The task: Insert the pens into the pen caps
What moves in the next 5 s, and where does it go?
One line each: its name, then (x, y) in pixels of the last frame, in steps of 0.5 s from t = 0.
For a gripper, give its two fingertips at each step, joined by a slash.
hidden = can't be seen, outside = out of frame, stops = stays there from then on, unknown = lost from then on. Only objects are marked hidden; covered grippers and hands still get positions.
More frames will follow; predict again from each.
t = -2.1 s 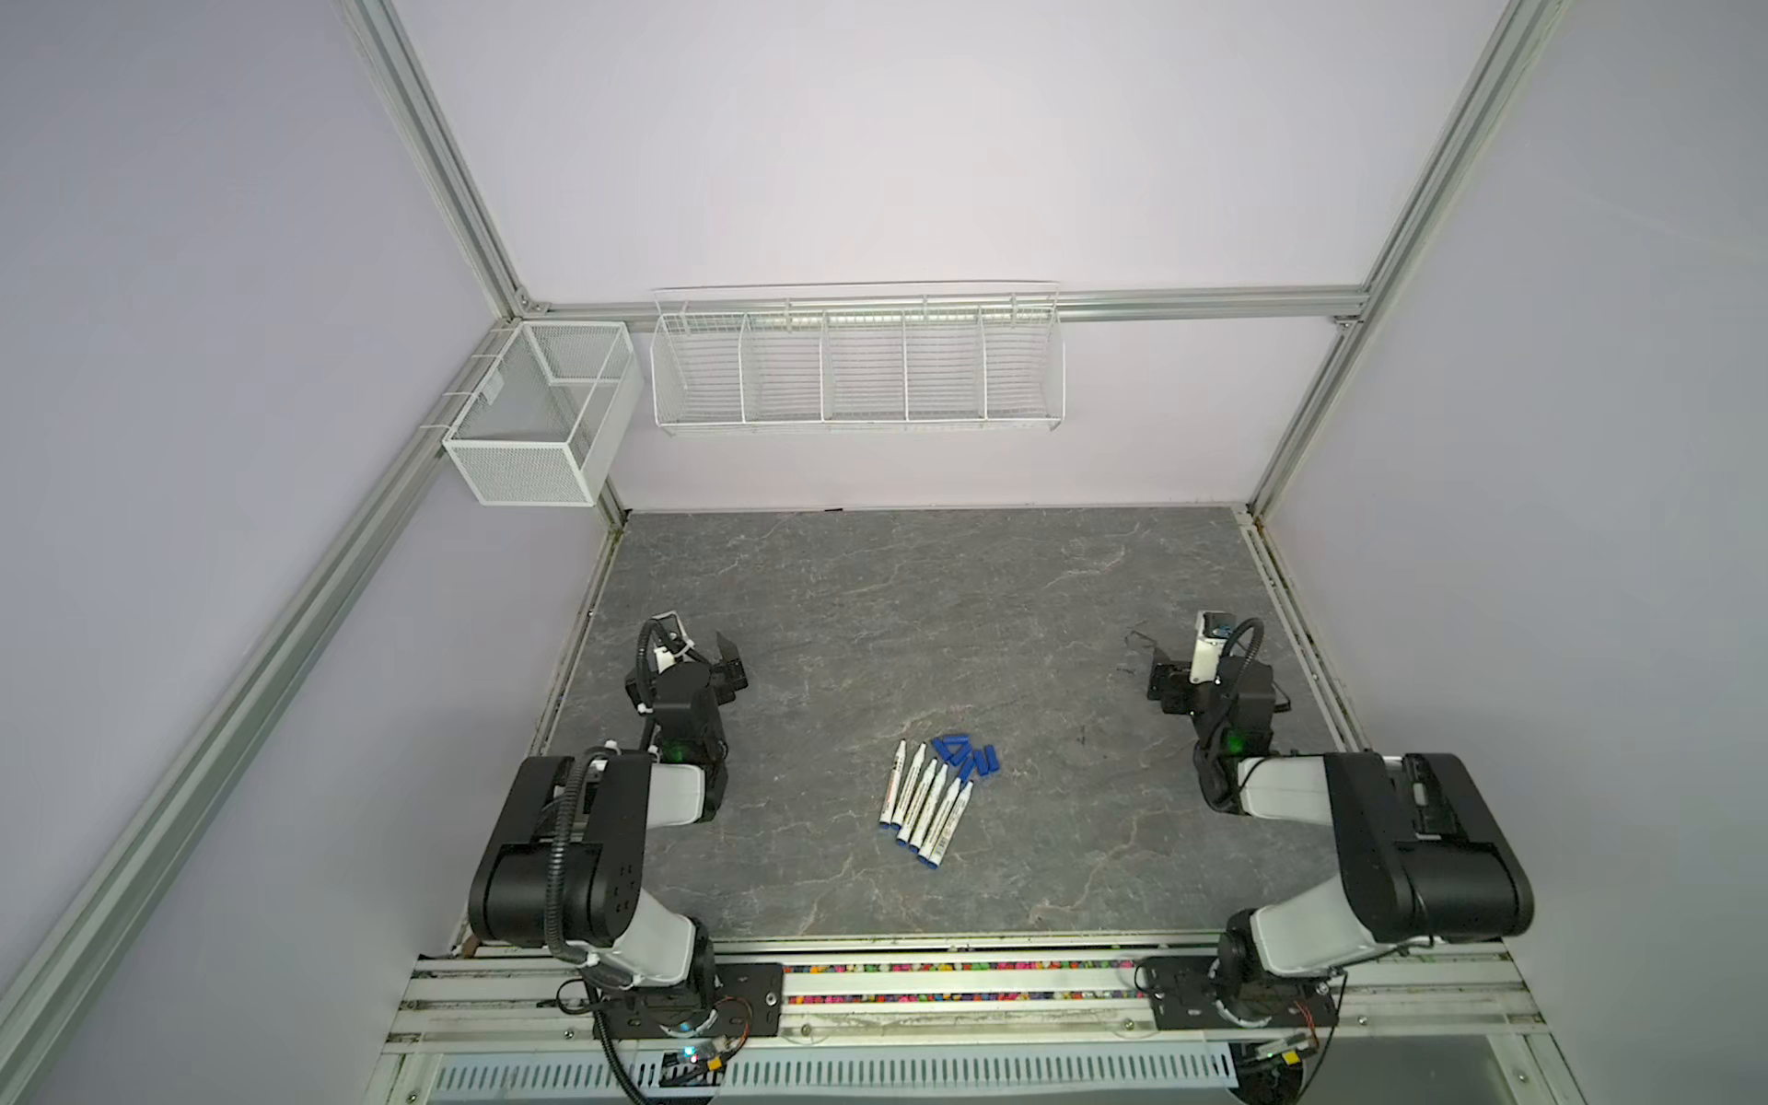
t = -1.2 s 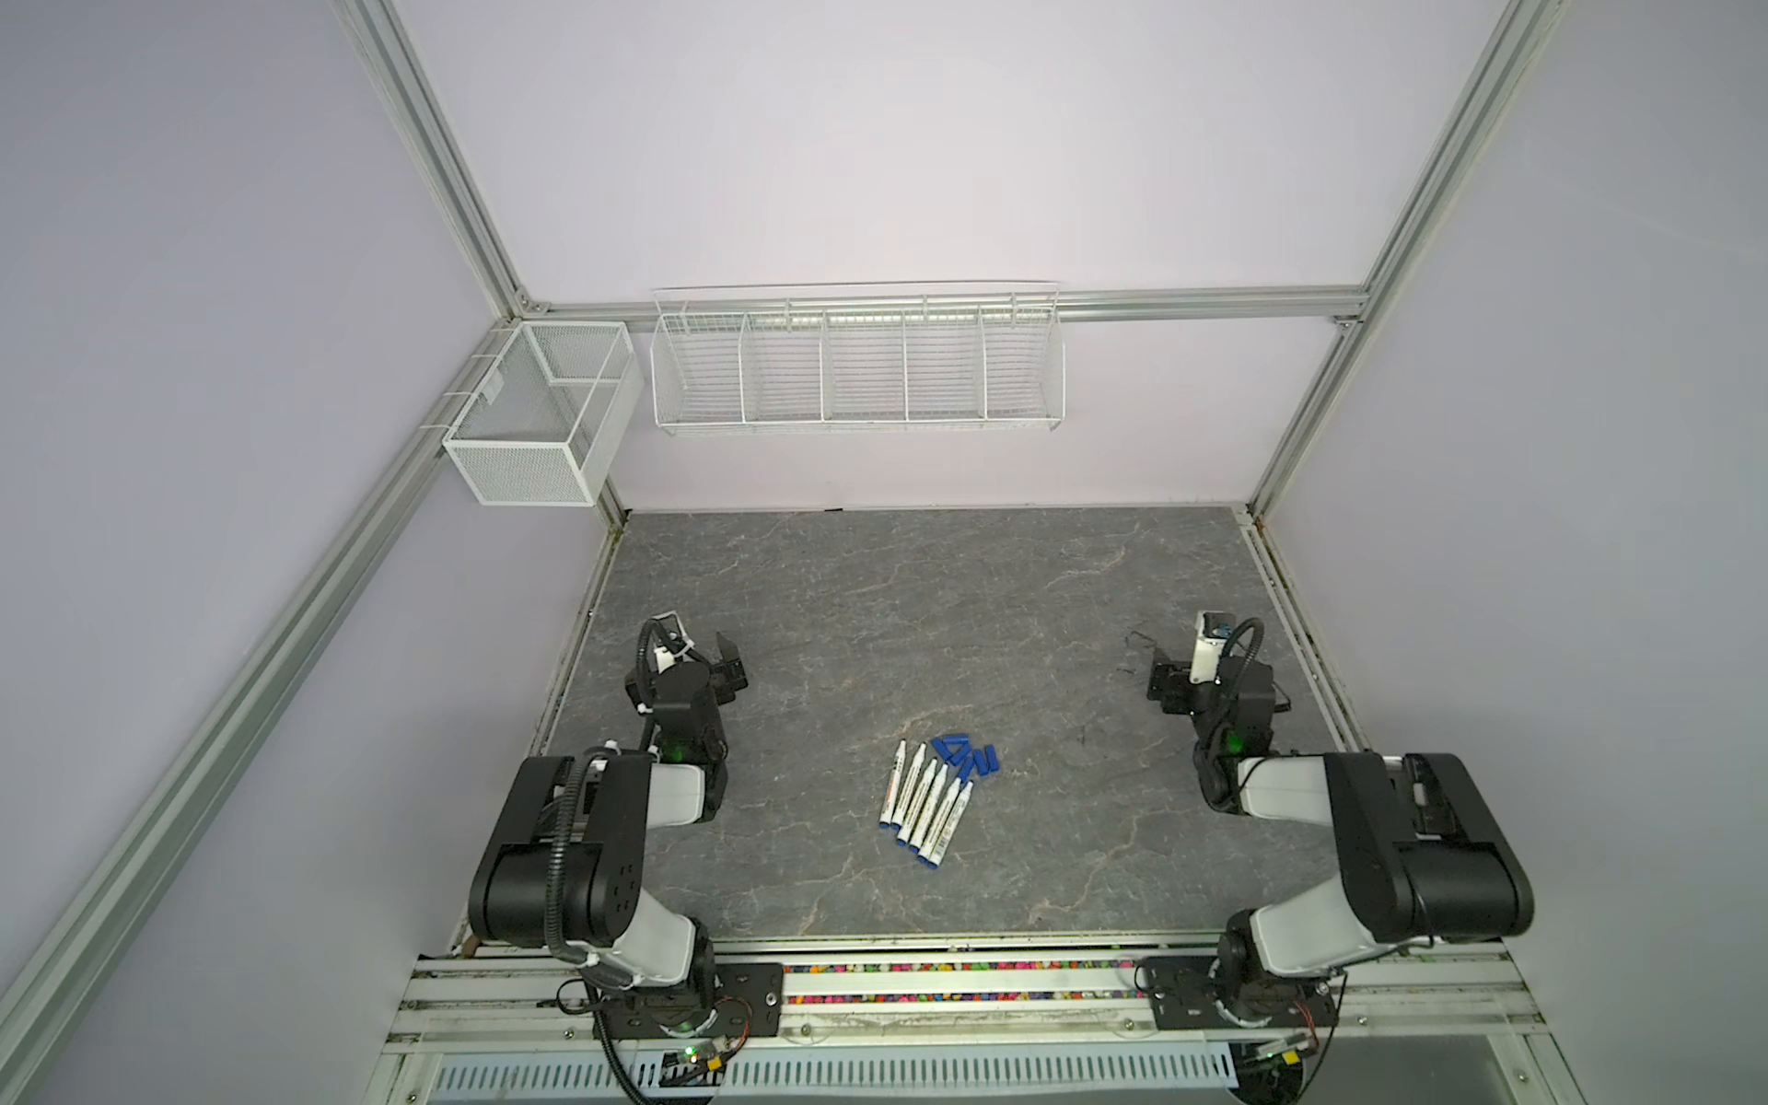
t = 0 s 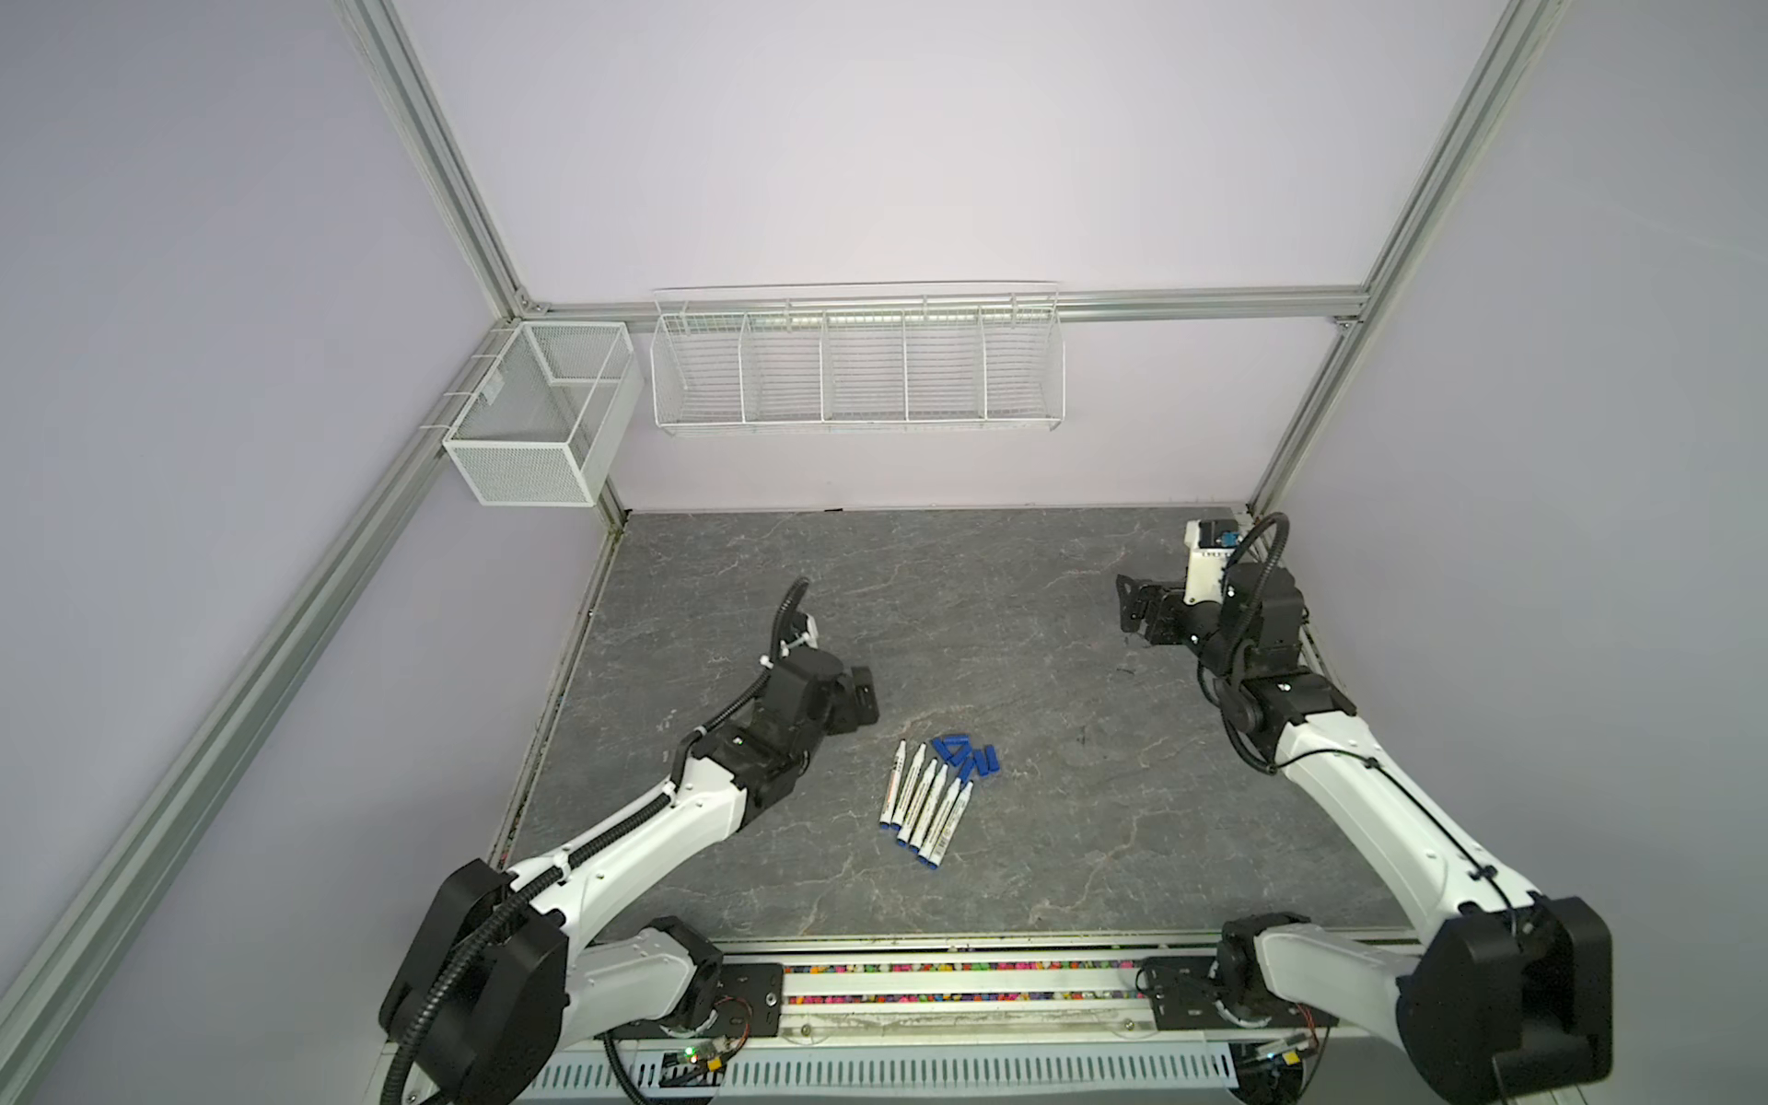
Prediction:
white marker pen: (892, 782) (892, 782) (892, 782) (891, 781) (883, 779) (883, 772) (892, 740) (898, 735) stops
left gripper: (865, 671)/(876, 713) (887, 735)/(901, 776) (884, 768)/(906, 782) (880, 776)/(901, 784) (875, 776)/(889, 782) (875, 771)/(889, 777) (886, 747)/(900, 753) (892, 749)/(906, 754) (897, 746)/(910, 752) stops
right gripper: (1119, 577)/(1124, 622) (1116, 591)/(1119, 633) (1116, 597)/(1122, 638) (1116, 597)/(1122, 638) (1115, 597)/(1121, 638) (1082, 614)/(1090, 653) (925, 701)/(943, 725) (889, 713)/(906, 729) (895, 707)/(909, 722) (900, 700)/(912, 715) (906, 693)/(914, 707)

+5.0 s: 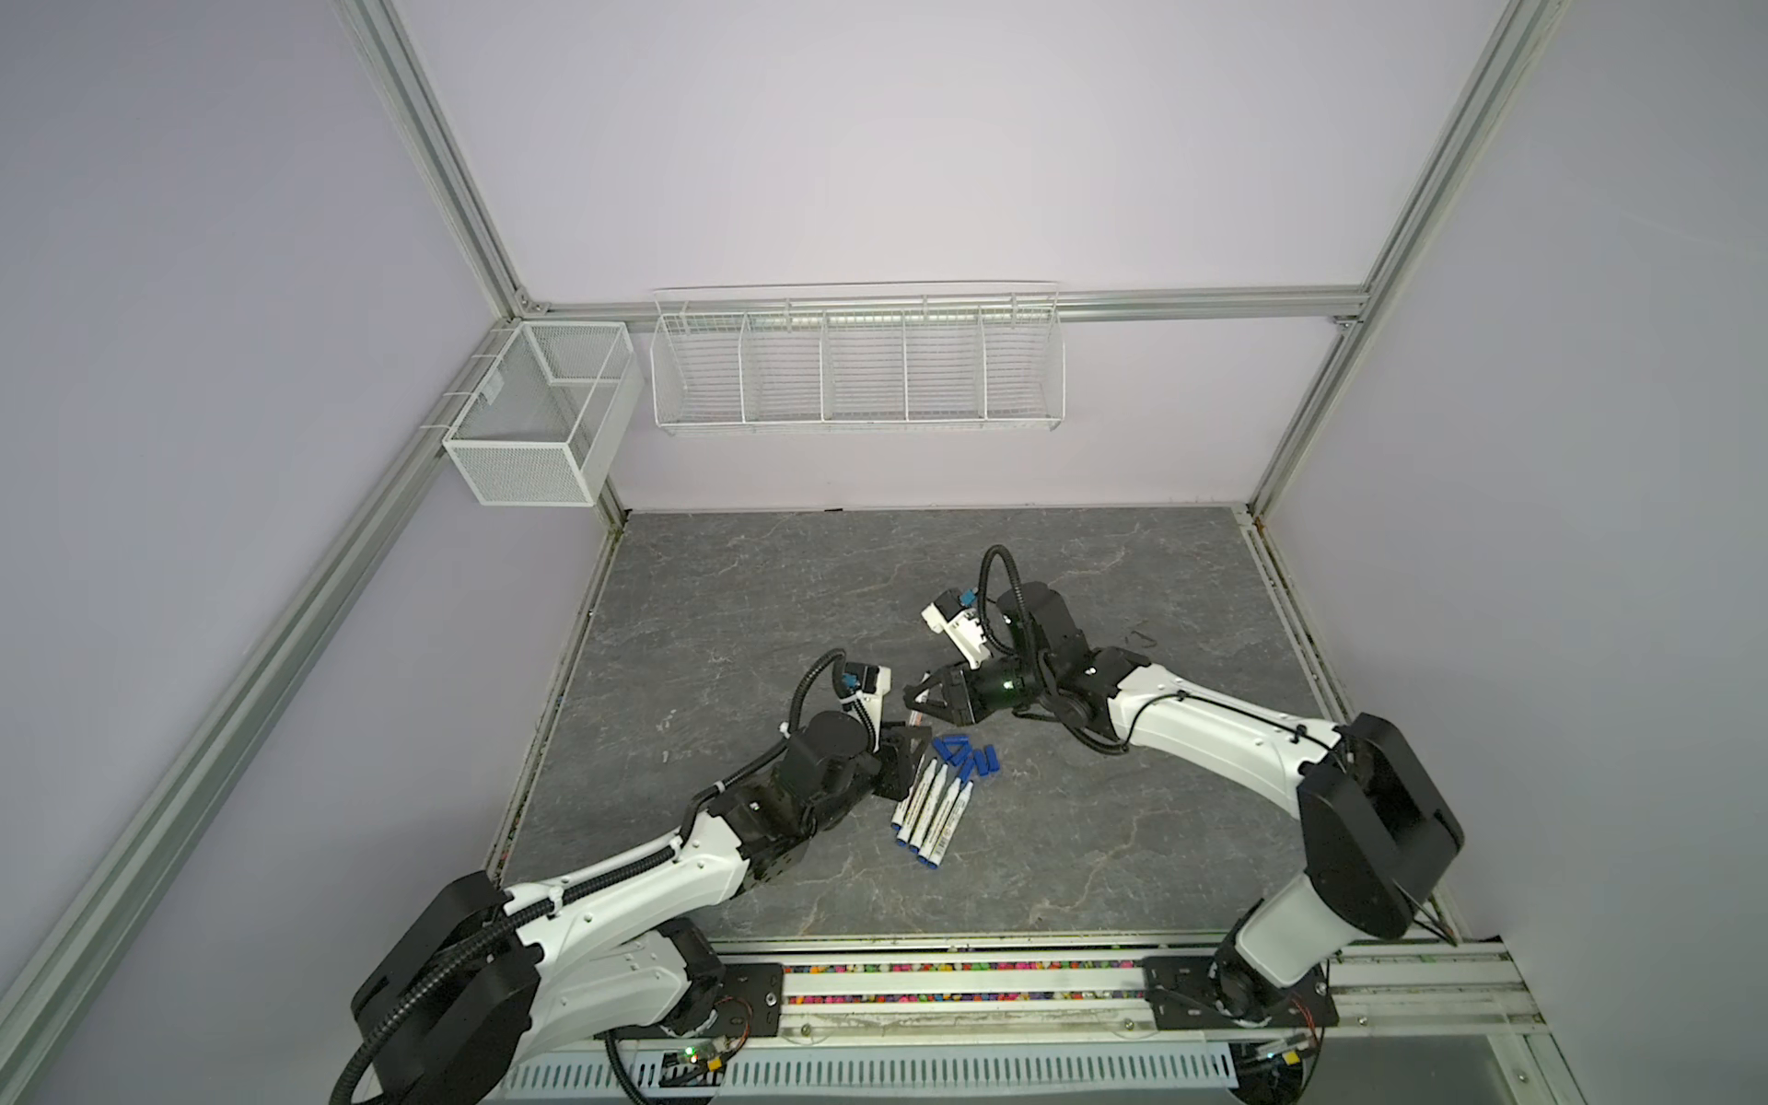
white marker pen: (909, 732) (913, 723) (909, 729) (898, 741) (896, 744) (898, 747) (901, 749) (905, 751) (926, 764) (940, 767) (942, 765)
blue pen cap: (992, 760) (992, 760) (992, 760) (992, 760) (992, 760) (992, 760) (992, 760) (993, 748) (989, 699) (958, 692) (957, 697)
left gripper: (906, 740)/(920, 746) (910, 732)/(924, 738) (905, 742)/(919, 748) (893, 759)/(907, 765) (889, 763)/(903, 769) (890, 765)/(904, 771) (892, 765)/(906, 771) (897, 768)/(911, 773) (919, 780)/(932, 785) (935, 781)/(948, 786) (937, 779)/(950, 785)
right gripper: (906, 693)/(914, 707) (914, 693)/(924, 708) (945, 707)/(958, 725) (977, 732)/(990, 752) (981, 743)/(996, 758) (981, 749)/(1000, 760) (981, 753)/(999, 762) (986, 745)/(998, 752) (985, 693)/(991, 707) (949, 684)/(955, 698) (949, 688)/(954, 702)

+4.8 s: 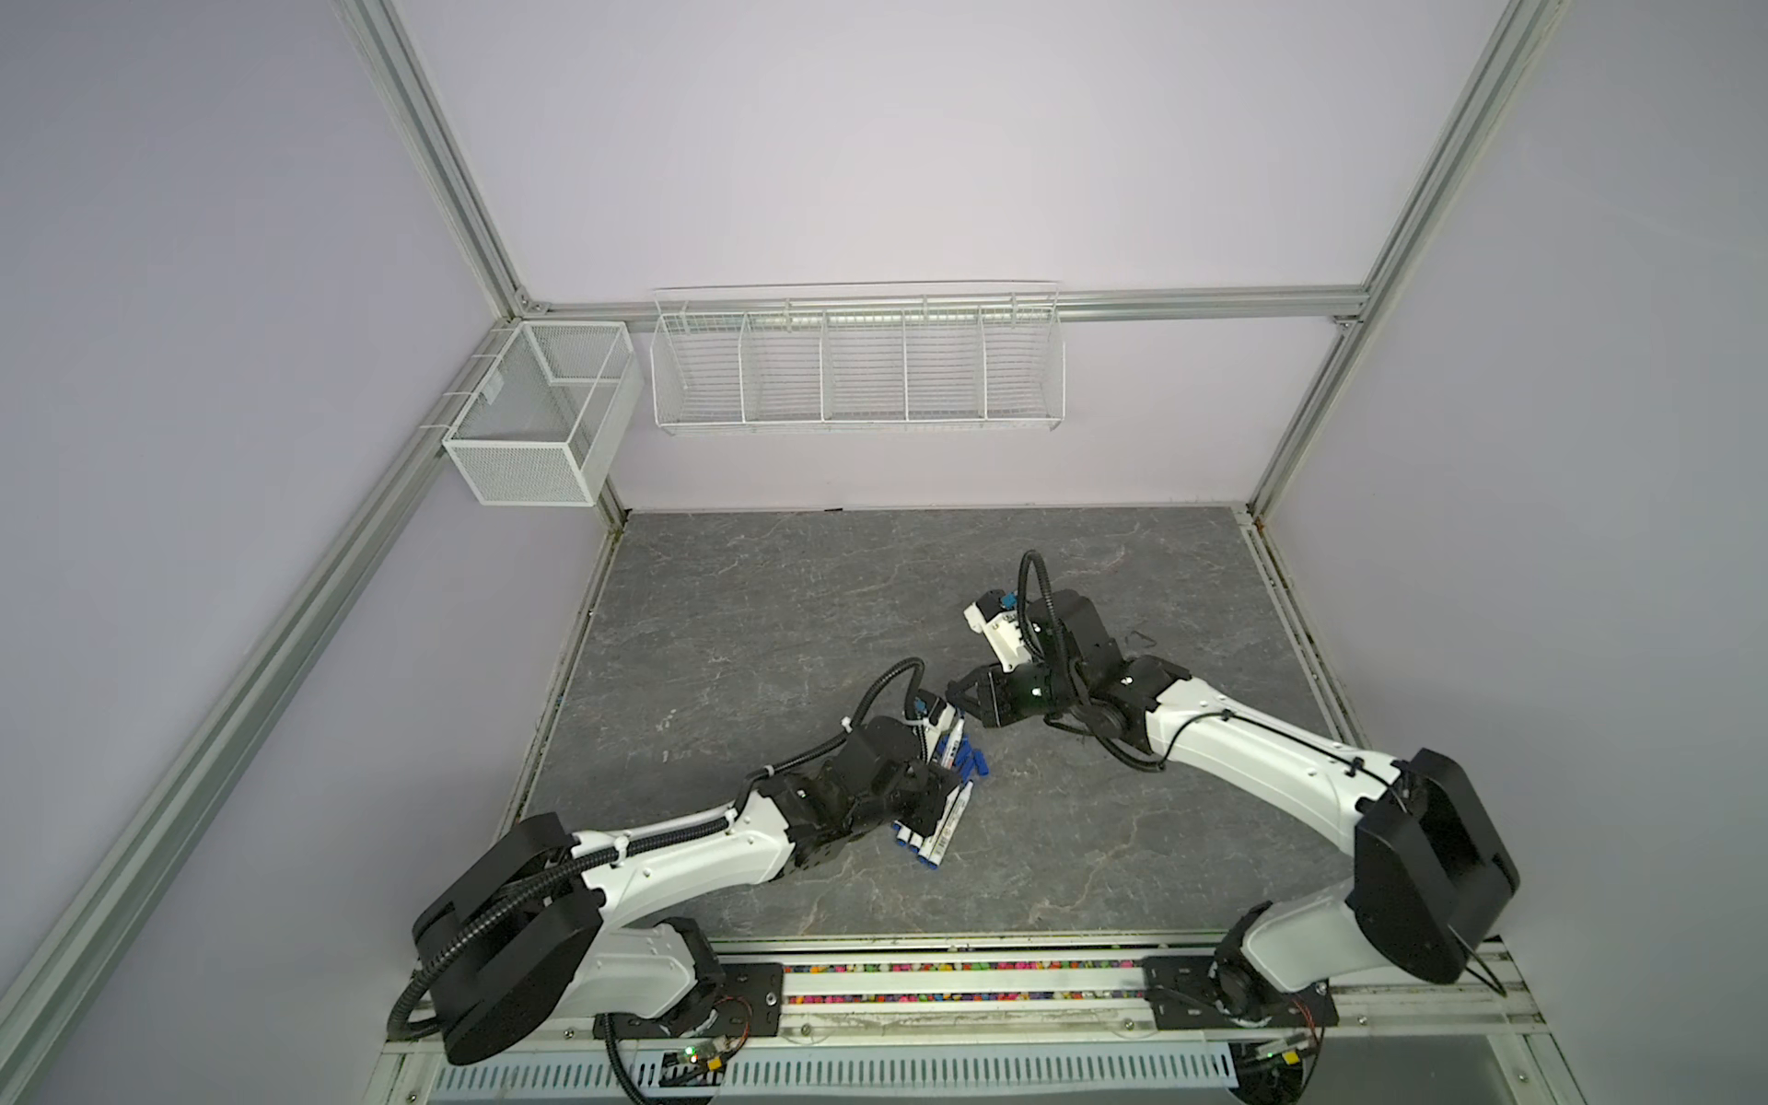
blue pen cap: (956, 696) (959, 699) (959, 697) (960, 693) (966, 707) (972, 721) (975, 729) (975, 732) (977, 728) (970, 724) (959, 721)
right gripper: (947, 688)/(953, 702) (950, 688)/(956, 702) (950, 686)/(956, 700) (952, 682)/(958, 696) (961, 695)/(966, 707) (970, 707)/(975, 718) (972, 713)/(978, 724) (975, 715)/(981, 727) (977, 714)/(981, 727) (969, 711)/(973, 724) (956, 707)/(961, 718)

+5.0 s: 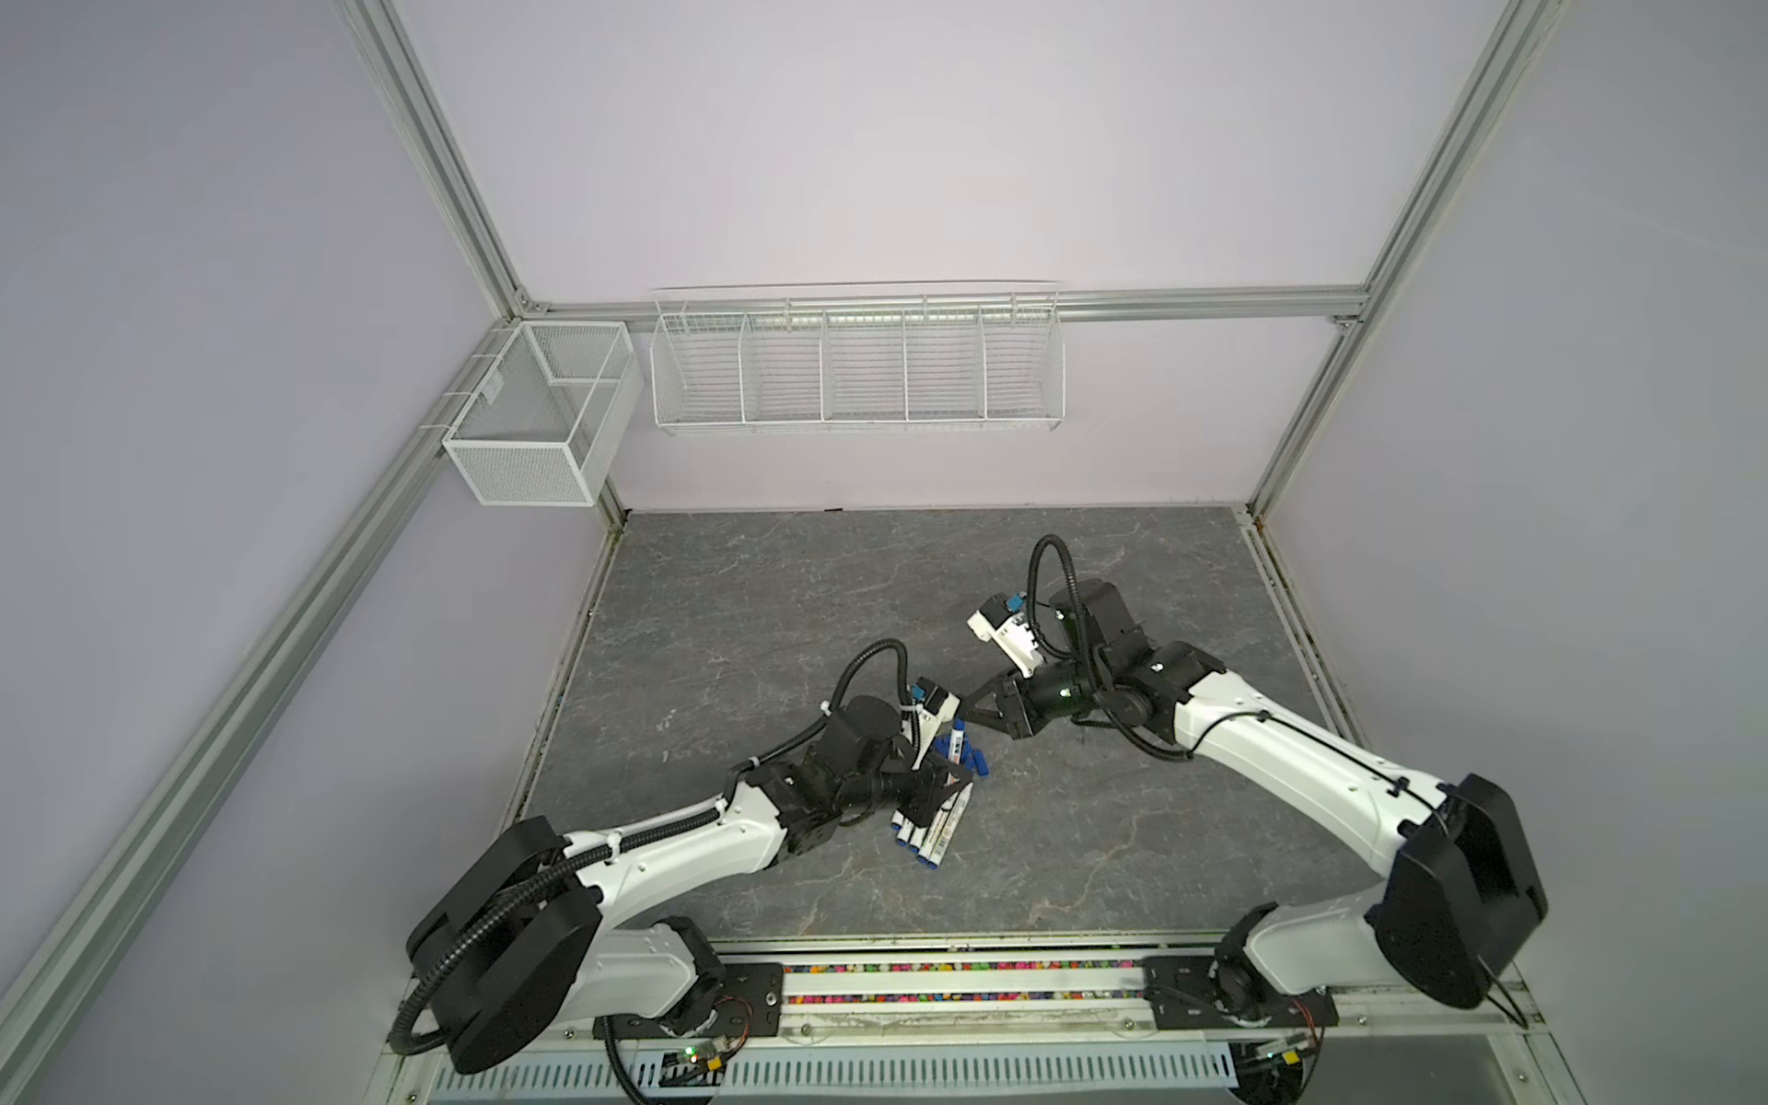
white marker pen: (947, 762) (951, 724) (955, 700) (956, 701) (958, 693) (974, 692) (993, 694) (1010, 697) stops
blue pen cap: (959, 721) (946, 680) (941, 653) (942, 654) (955, 648) hidden hidden hidden (1011, 663) stops
left gripper: (945, 773)/(959, 782) (952, 732)/(962, 742) (956, 705)/(966, 716) (956, 709)/(967, 718) (947, 708)/(982, 718) (928, 727)/(963, 738) (907, 751)/(935, 762) (891, 771)/(913, 782) stops
right gripper: (956, 707)/(961, 718) (961, 702)/(972, 715) (960, 695)/(974, 711) (945, 682)/(959, 699) (949, 680)/(958, 692) (966, 679)/(976, 687) (985, 678)/(997, 683) (1003, 675)/(1016, 681) (1016, 670)/(1026, 692) (1025, 685)/(1030, 707) (1026, 681)/(1031, 703)

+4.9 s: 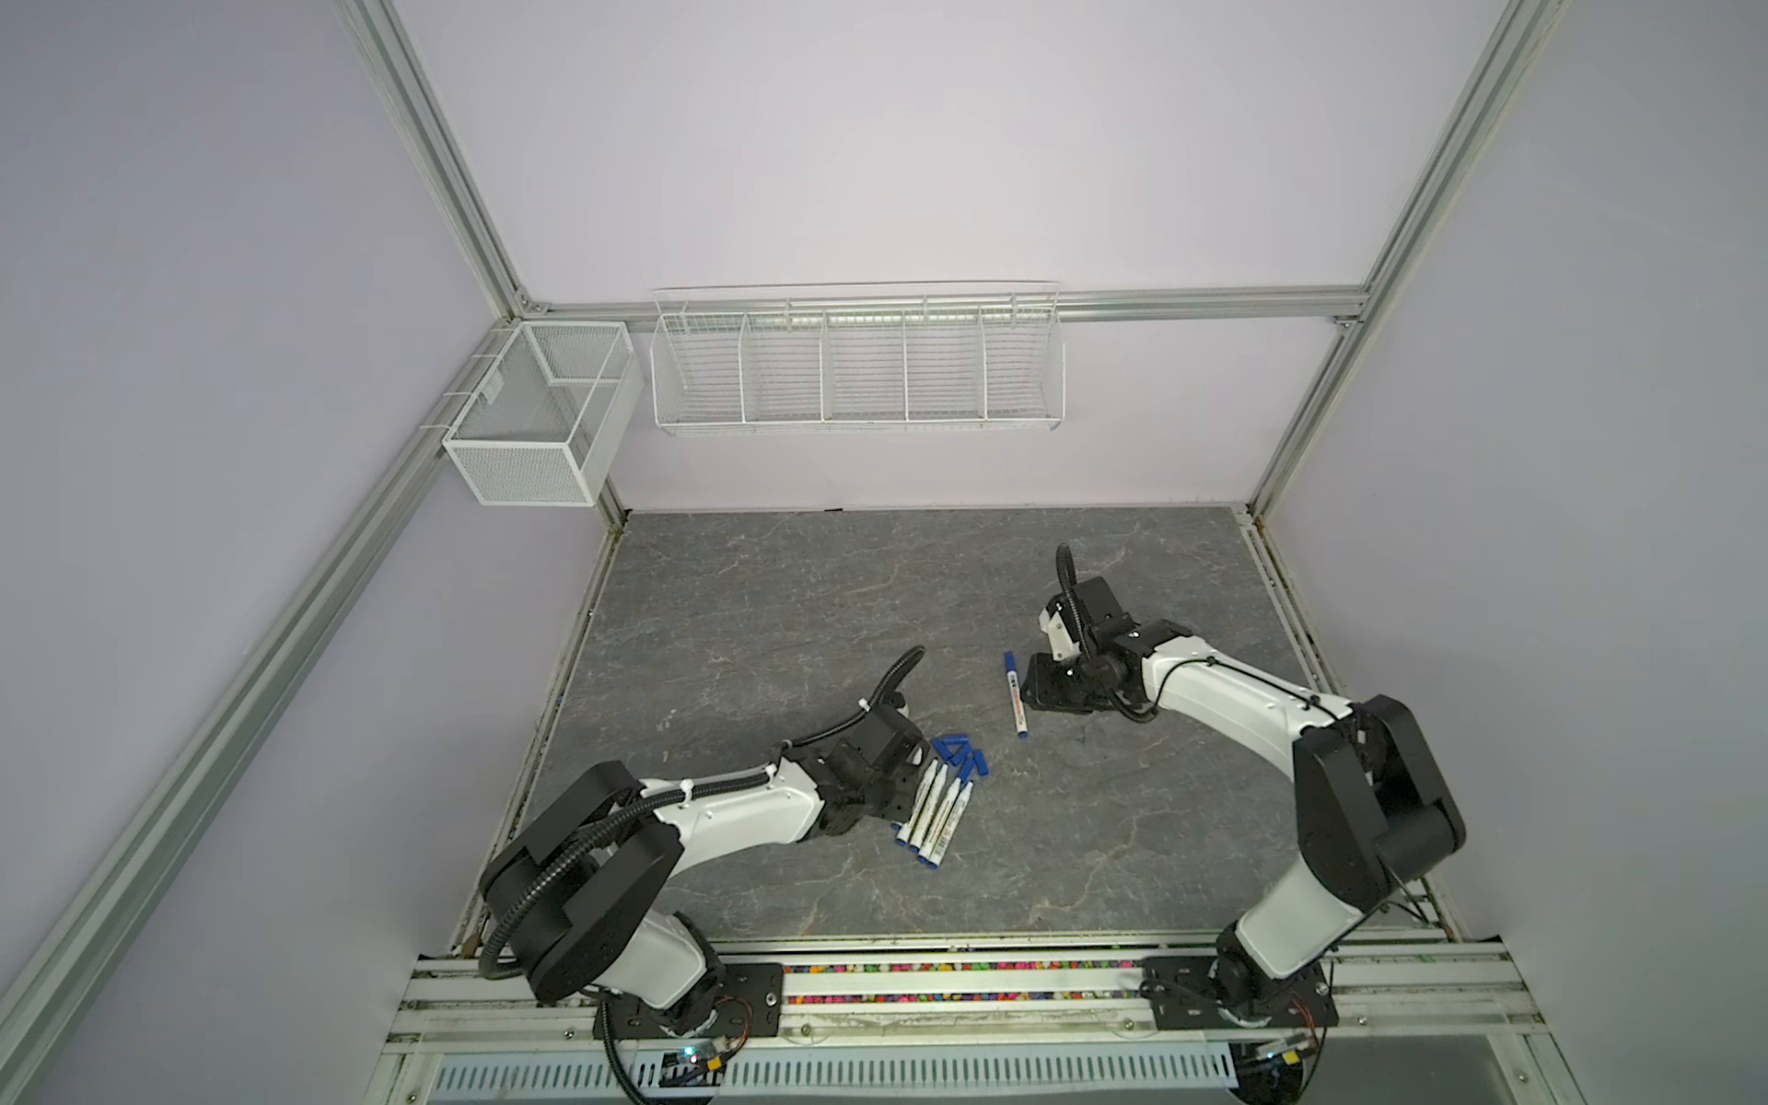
white marker pen: (909, 787) (904, 781) (915, 767) (932, 752) (937, 749) (938, 749) (943, 741) (939, 733) (930, 727) (919, 732) (909, 736)
left gripper: (898, 782)/(917, 790) (896, 780)/(911, 786) (907, 771)/(921, 776) (924, 758)/(938, 763) (928, 754)/(942, 760) (930, 754)/(944, 760) (937, 748)/(951, 754) (933, 743)/(947, 749) (924, 741)/(938, 747) (914, 747)/(927, 752) (903, 753)/(917, 758)
right gripper: (1025, 682)/(1030, 704) (1027, 678)/(1033, 700) (993, 683)/(1003, 701) (952, 693)/(963, 708) (940, 696)/(951, 710) (939, 696)/(950, 710) (943, 690)/(954, 704) (952, 695)/(963, 711) (962, 707)/(973, 723) (967, 728)/(980, 742) (971, 749)/(987, 760)

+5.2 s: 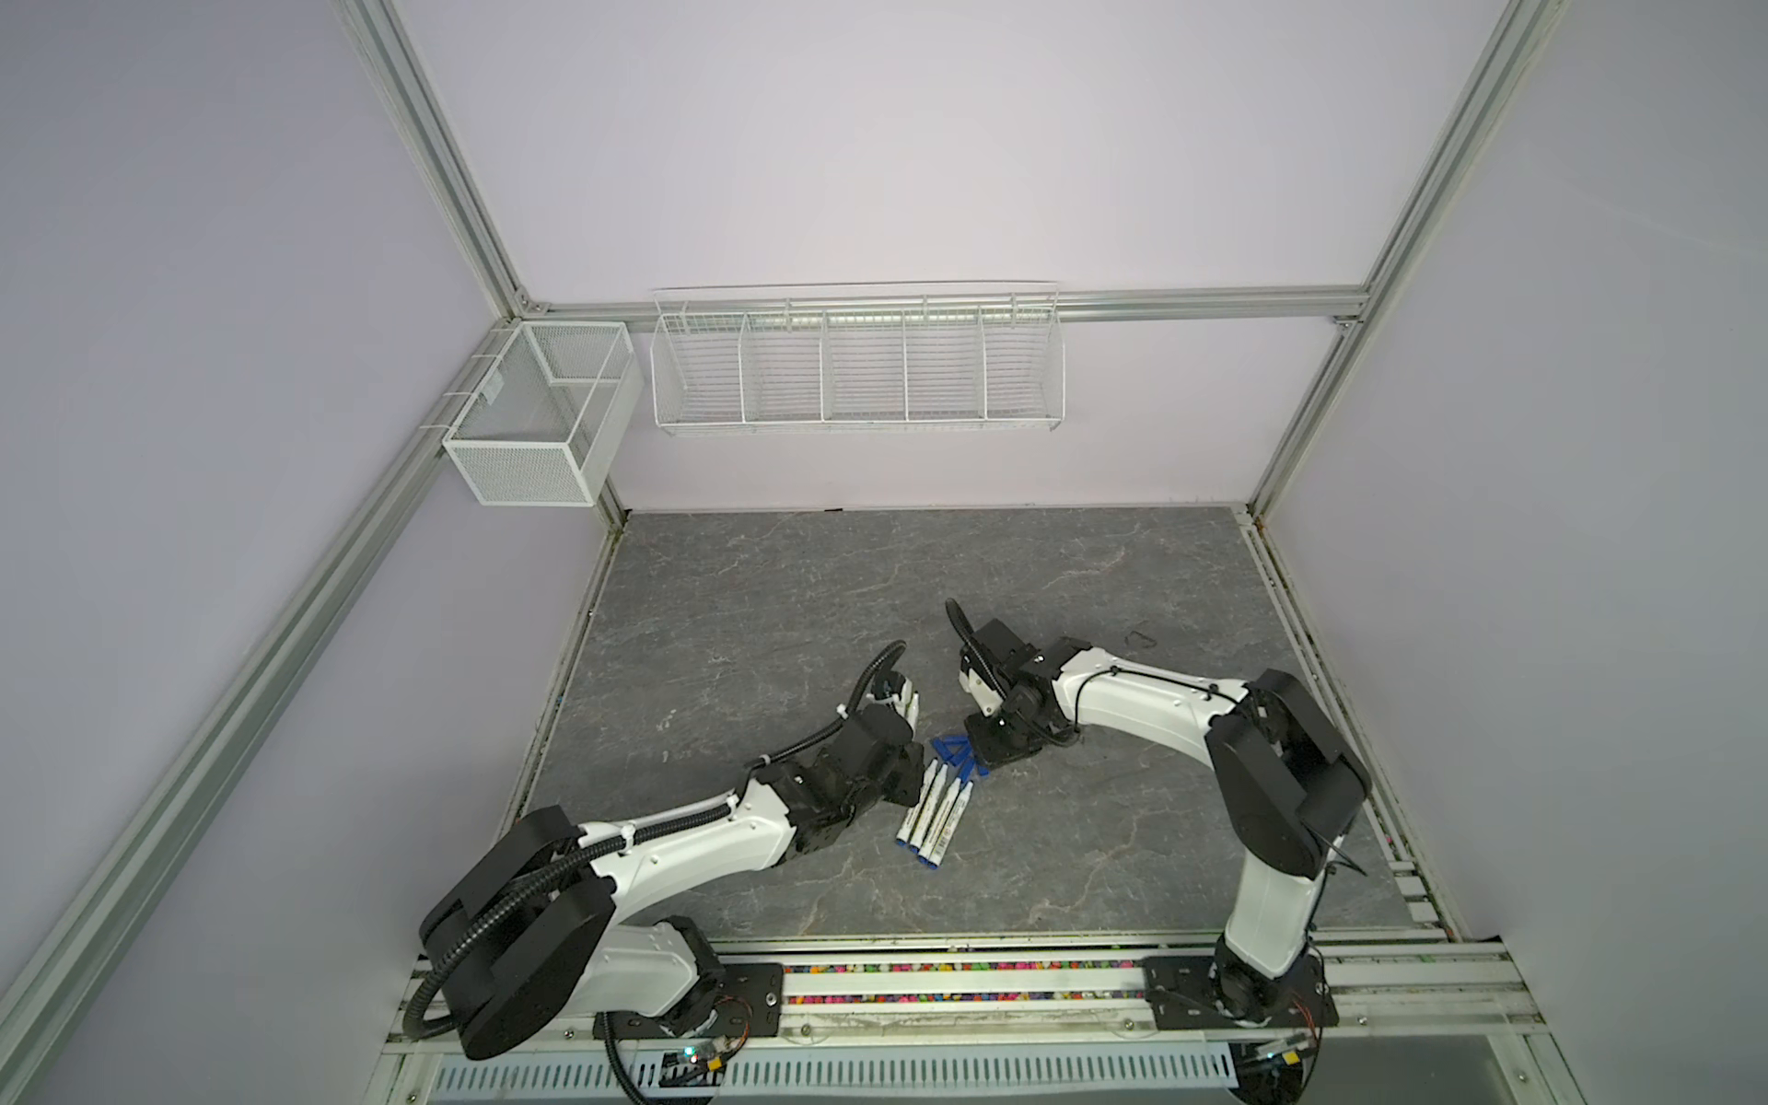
white marker pen: (906, 738) (906, 738) (906, 738) (938, 755) (948, 755) (950, 751) (950, 751) (950, 751) (950, 751) (950, 749) (959, 729)
blue pen cap: (981, 762) (981, 762) (981, 762) (976, 701) (966, 689) (970, 693) (970, 696) (970, 696) (967, 696) (967, 694) (970, 680)
left gripper: (901, 754)/(914, 760) (901, 754)/(914, 760) (901, 754)/(914, 760) (930, 769)/(944, 774) (941, 768)/(955, 775) (945, 762)/(959, 771) (945, 762)/(959, 771) (945, 762)/(959, 771) (945, 762)/(959, 771) (945, 760)/(959, 768) (956, 735)/(970, 743)
right gripper: (972, 754)/(989, 765) (975, 759)/(989, 768) (975, 760)/(989, 765) (970, 691)/(977, 704) (960, 675)/(966, 689) (964, 677)/(970, 691) (964, 680)/(970, 693) (964, 680)/(970, 693) (962, 680)/(967, 693) (959, 680)/(967, 693) (964, 663)/(970, 677)

